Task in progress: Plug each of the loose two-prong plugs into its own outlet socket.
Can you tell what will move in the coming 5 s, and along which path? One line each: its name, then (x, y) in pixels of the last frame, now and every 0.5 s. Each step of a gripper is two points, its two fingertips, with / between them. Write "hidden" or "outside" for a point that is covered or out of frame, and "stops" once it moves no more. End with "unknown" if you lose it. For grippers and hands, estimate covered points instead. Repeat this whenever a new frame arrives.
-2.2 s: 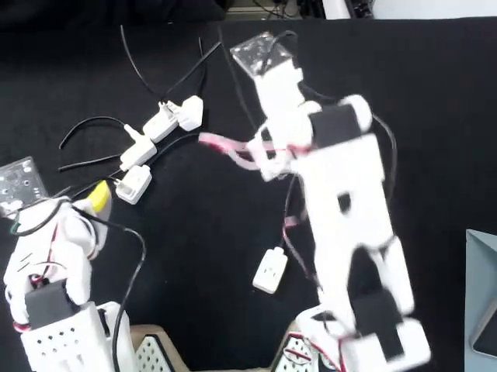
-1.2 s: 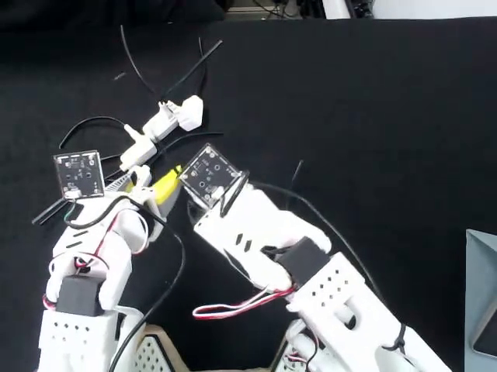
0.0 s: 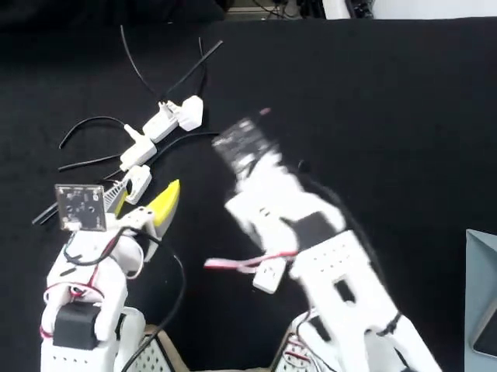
white outlet socket with black cord: (270, 270) (270, 270) (270, 270) (265, 267) (248, 254) (210, 233) hidden hidden hidden (194, 235) (192, 228)
left gripper: (129, 180)/(178, 181) (173, 213)/(216, 225) (224, 249)/(260, 267) (248, 260)/(277, 272) (240, 251)/(263, 259) (200, 229)/(224, 237) (192, 231)/(218, 241) (193, 239)/(222, 251) (196, 244)/(225, 259) (181, 229)/(207, 236) (158, 210)/(192, 218)
right gripper: (232, 191)/(244, 184) (343, 175)/(355, 174) (381, 176)/(394, 178) (384, 177)/(396, 179) (384, 177)/(396, 179) (384, 177)/(396, 179) (384, 177)/(396, 179) (384, 177)/(396, 179) (384, 177)/(396, 179) (383, 177)/(395, 179) (379, 176)/(391, 177)

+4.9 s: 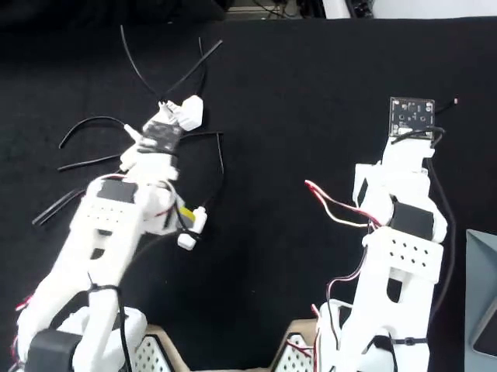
white outlet socket with black cord: (192, 228) (192, 228) (192, 228) (191, 228) (188, 230) (186, 232) (182, 234) (179, 236) (181, 231) (183, 226) (185, 222)
left gripper: (161, 212)/(194, 219) (148, 207)/(183, 214) (145, 210)/(180, 217) (143, 203)/(175, 209) (149, 206)/(180, 212) (155, 208)/(186, 215) (162, 216)/(190, 225) (169, 234)/(195, 244) (134, 228)/(157, 233) (99, 222)/(119, 223) (71, 227)/(88, 223)
right gripper: (379, 176)/(391, 177) (379, 176)/(391, 177) (379, 176)/(391, 177) (379, 176)/(391, 177) (379, 176)/(391, 177) (379, 176)/(391, 177) (379, 176)/(391, 178) (377, 177)/(390, 179) (323, 181)/(336, 178) (268, 184)/(282, 176) (207, 193)/(221, 182)

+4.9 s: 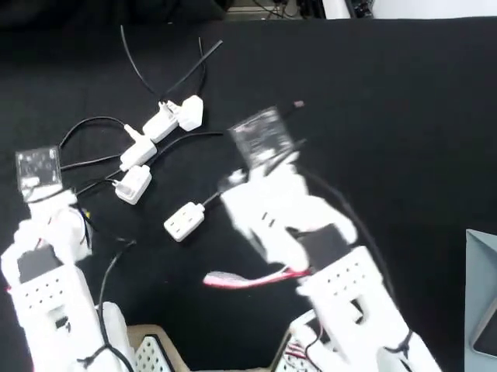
white two-prong plug with black cord: (238, 177) (181, 203) (174, 211) (175, 216) (174, 216) (172, 215) (172, 215) hidden (182, 228) stops
left gripper: (71, 218)/(89, 214) (70, 245)/(88, 242) (71, 247)/(89, 244) (71, 247)/(89, 244) (72, 247)/(90, 244) (72, 247)/(90, 244) (72, 247)/(90, 244) (72, 247)/(90, 244) (72, 244)/(99, 234) (96, 236)/(134, 234) (145, 235)/(183, 244)
right gripper: (224, 186)/(238, 175) (169, 211)/(182, 200) (163, 219)/(175, 208) (164, 223)/(177, 212) (163, 224)/(176, 213) (162, 223)/(174, 212) (166, 226)/(177, 215) (174, 233)/(184, 219) (174, 233)/(188, 210) (226, 226)/(248, 203) (269, 196)/(300, 185)

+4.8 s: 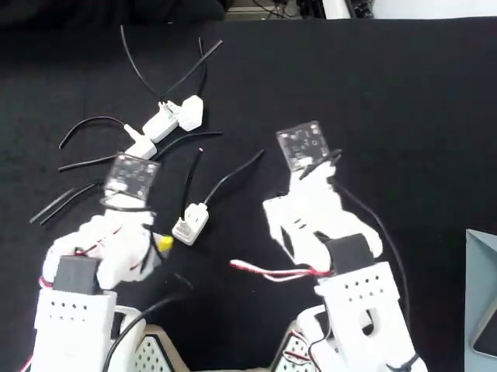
white outlet socket with black cord: (191, 223) (191, 223) (189, 203) hidden (171, 148) (181, 151) stops
white two-prong plug with black cord: (182, 228) (182, 228) hidden hidden (165, 149) (189, 167) (193, 170) stops
left gripper: (130, 236)/(172, 243) (166, 233)/(200, 245) (178, 208)/(201, 215) (160, 150)/(183, 155) (148, 139)/(179, 146) (113, 126)/(150, 130) (95, 159)/(127, 160) (107, 198)/(138, 202) (116, 211)/(133, 212) (116, 219)/(130, 220) (118, 245)/(129, 246)
right gripper: (268, 198)/(299, 186) (270, 194)/(301, 184) (270, 194)/(301, 184) (270, 195)/(301, 186) (270, 195)/(301, 186) (270, 195)/(301, 186) (270, 195)/(301, 186) (276, 195)/(301, 190) (276, 209)/(289, 208) (283, 234)/(294, 231) (287, 251)/(297, 248)

